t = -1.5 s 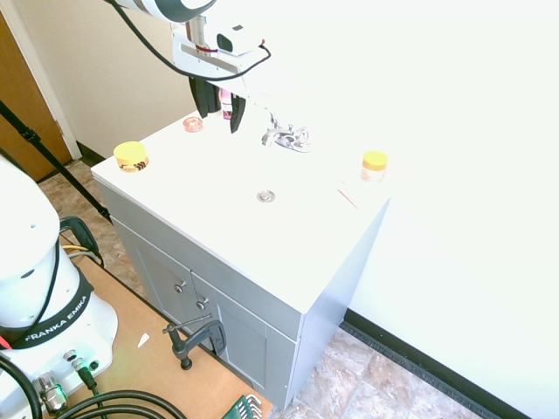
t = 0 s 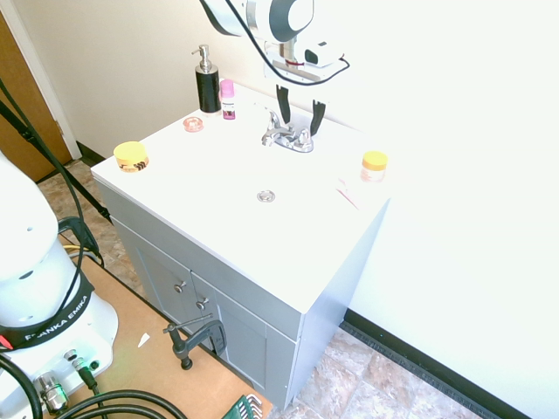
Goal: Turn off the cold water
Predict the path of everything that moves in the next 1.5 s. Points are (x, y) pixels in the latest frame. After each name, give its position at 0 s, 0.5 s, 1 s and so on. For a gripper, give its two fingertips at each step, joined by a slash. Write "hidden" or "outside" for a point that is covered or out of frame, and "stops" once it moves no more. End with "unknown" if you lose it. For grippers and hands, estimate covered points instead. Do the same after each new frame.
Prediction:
robot gripper: (286, 123)/(312, 136) (299, 133)/(324, 146) (312, 144)/(337, 157) (301, 132)/(326, 147)

